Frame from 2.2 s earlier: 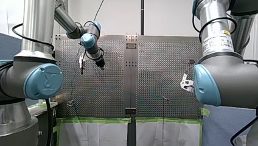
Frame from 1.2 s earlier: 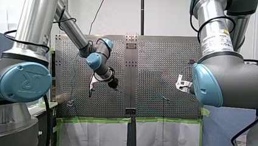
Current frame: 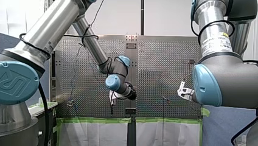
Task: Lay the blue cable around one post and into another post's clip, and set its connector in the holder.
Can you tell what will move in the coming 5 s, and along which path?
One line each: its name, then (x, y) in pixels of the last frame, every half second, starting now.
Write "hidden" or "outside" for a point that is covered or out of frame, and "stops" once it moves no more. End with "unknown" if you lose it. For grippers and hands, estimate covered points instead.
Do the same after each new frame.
robot's left gripper: (135, 96) (139, 98) (143, 99) (138, 107) (136, 110) (139, 115) (140, 111) (138, 111) (137, 110) (135, 110) (135, 110)
robot's right gripper: (187, 95) (185, 98) (183, 99) stops

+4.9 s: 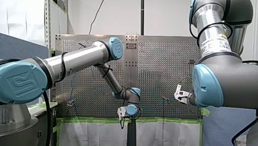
blue cable: (110, 90) (110, 90) (111, 89) (112, 88) (113, 87) (115, 85) (116, 84) (117, 83) (117, 84) (115, 86) (115, 86)
robot's left gripper: (135, 110) (135, 110) (135, 110) (139, 106) (144, 105) (148, 105) (151, 100) (156, 101) (156, 101) (153, 105) (151, 106)
robot's right gripper: (182, 99) (183, 99) (183, 99) (186, 99) (194, 100) (200, 98) (203, 98) (206, 97) (207, 97) (205, 97) (205, 96)

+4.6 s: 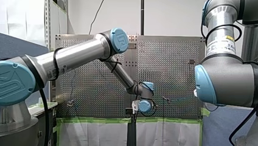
robot's left gripper: (152, 105) (151, 106) (154, 106) (153, 106) (153, 107) (153, 108) (153, 106) (154, 106) (155, 108) (151, 113) (155, 105)
robot's right gripper: (205, 96) (205, 96) (202, 99) (200, 98) (199, 100) (199, 101) (199, 103) (199, 105) (200, 104) (201, 105) (200, 106)

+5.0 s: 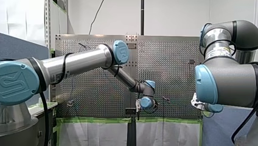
robot's left gripper: (155, 105) (155, 103) (154, 104) (154, 104) (154, 103) (153, 105) (153, 104) (154, 103) (157, 99) (161, 101) (161, 101)
robot's right gripper: (200, 106) (200, 105) (201, 104) (200, 103) (200, 101) (200, 100) (199, 99) stops

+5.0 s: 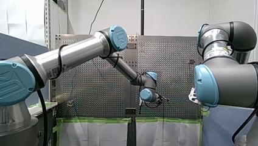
robot's left gripper: (161, 101) (161, 101) (157, 98) (151, 86) (145, 76) (142, 66) (137, 57) (128, 53) (123, 64) (117, 75) (111, 85)

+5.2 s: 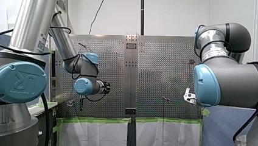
robot's right gripper: (191, 100) (190, 100) (187, 94) (182, 86) (178, 81) (179, 70) (181, 64) (188, 64) (191, 63) (194, 61) (195, 59)

